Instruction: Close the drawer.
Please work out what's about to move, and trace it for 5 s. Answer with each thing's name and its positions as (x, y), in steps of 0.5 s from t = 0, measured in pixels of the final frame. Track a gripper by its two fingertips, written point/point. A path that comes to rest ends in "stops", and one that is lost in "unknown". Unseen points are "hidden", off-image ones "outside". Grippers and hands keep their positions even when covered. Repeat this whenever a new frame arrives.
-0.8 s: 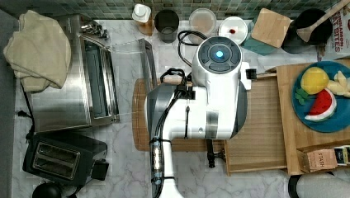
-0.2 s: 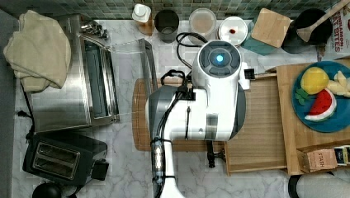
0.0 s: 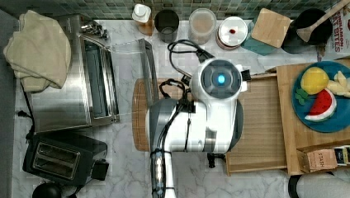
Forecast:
wooden drawer with black handle: (251, 124) (251, 124) (251, 124) (251, 124) (251, 124) (252, 124) (259, 124) (275, 122) (296, 120) (309, 118) (310, 118)
gripper: (202, 93)/(198, 90) (192, 107)/(187, 105) (182, 114)/(177, 114) (184, 120)/(180, 121) (194, 119)/(190, 120) (202, 121)/(198, 121) (208, 121)/(204, 122) (225, 121)/(221, 122) (252, 119)/(248, 119) (261, 117)/(257, 118) (261, 117)/(257, 118)

